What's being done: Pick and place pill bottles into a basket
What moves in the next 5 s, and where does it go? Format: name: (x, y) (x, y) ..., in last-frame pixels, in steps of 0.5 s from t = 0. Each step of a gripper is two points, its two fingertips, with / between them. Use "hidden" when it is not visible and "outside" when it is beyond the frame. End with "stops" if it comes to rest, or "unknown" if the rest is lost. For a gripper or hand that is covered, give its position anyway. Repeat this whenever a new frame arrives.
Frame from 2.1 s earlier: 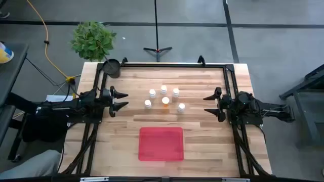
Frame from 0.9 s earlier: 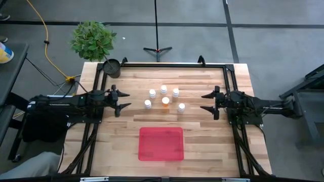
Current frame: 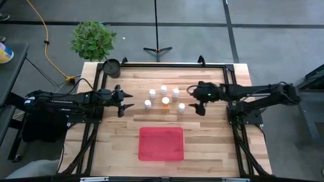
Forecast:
white pill bottle: (181, 108) (181, 108) (181, 108) (181, 108) (181, 108) (181, 108) (181, 108) (181, 108) (181, 104) (180, 99) (178, 102)
robot's right gripper: (188, 105)/(189, 96) (181, 111)/(182, 102) (180, 110)/(181, 102) (180, 111)/(181, 102) (180, 111)/(181, 102) (181, 110)/(181, 105) (181, 110)/(181, 105) (180, 109)/(181, 105) (180, 107)/(181, 103) (180, 101)/(180, 96) (178, 103)/(178, 97)

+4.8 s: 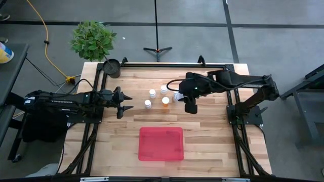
white pill bottle: (180, 97) (176, 110) (172, 127) (171, 136) hidden hidden hidden hidden (171, 141) hidden hidden
robot's right gripper: (179, 100)/(179, 95) (178, 113)/(177, 107) (174, 129)/(172, 123) (171, 137)/(170, 132) (169, 134)/(168, 129) (170, 136)/(169, 131) (173, 142)/(172, 137) (172, 141)/(172, 136) (171, 142)/(171, 137) (174, 143)/(173, 135) (173, 145)/(172, 135)

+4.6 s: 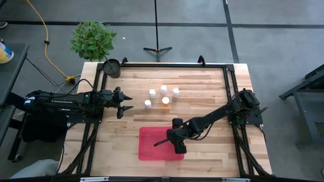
robot's left gripper: (132, 99)/(134, 107) (132, 99)/(134, 107) (132, 99)/(134, 107) (133, 99)/(134, 107) (132, 97)/(134, 105) (133, 94)/(135, 103) (133, 93)/(135, 102) (132, 85)/(135, 96) (138, 96)/(139, 109) (145, 93)/(145, 104) (147, 94)/(148, 105)
robot's right gripper: (173, 144)/(172, 135) (173, 145)/(172, 135) (174, 142)/(173, 132) (178, 121)/(179, 110) (186, 101)/(189, 91) (191, 101)/(194, 91) (197, 102)/(201, 93) (196, 105)/(199, 97) stops

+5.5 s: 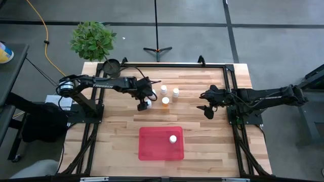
white pill bottle: (148, 104) (148, 104) (148, 104) (149, 103) (149, 102) (146, 105) (143, 108) (146, 130) (153, 142) (156, 140) (159, 137)
robot's left gripper: (147, 95)/(148, 105) (148, 96)/(149, 106) (148, 98)/(149, 106) (148, 99)/(149, 104) (149, 99)/(149, 104) (146, 96)/(146, 101) (142, 105)/(141, 111) (146, 125)/(143, 133) (153, 137)/(150, 144) (160, 134)/(158, 140) (160, 134)/(158, 140)

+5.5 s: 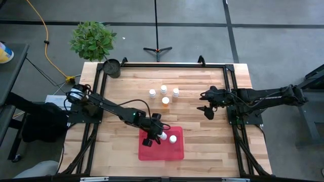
robot's left gripper: (162, 131)/(160, 137) (162, 131)/(160, 138) (161, 132)/(159, 138) (163, 130)/(160, 140) (167, 125)/(164, 135) (163, 98)/(161, 109) (152, 81)/(153, 91) (151, 78)/(153, 88) (148, 79)/(151, 89) (150, 80)/(153, 89) (151, 82)/(154, 91)

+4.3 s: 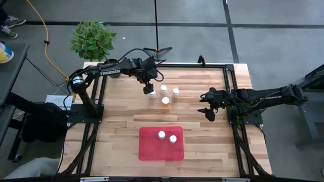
robot's left gripper: (149, 80)/(152, 89) (151, 81)/(154, 90) (151, 84)/(154, 93) (152, 85)/(154, 94) (151, 83)/(153, 92) (151, 82)/(154, 91) (153, 85)/(155, 94) (152, 84)/(154, 93) stops

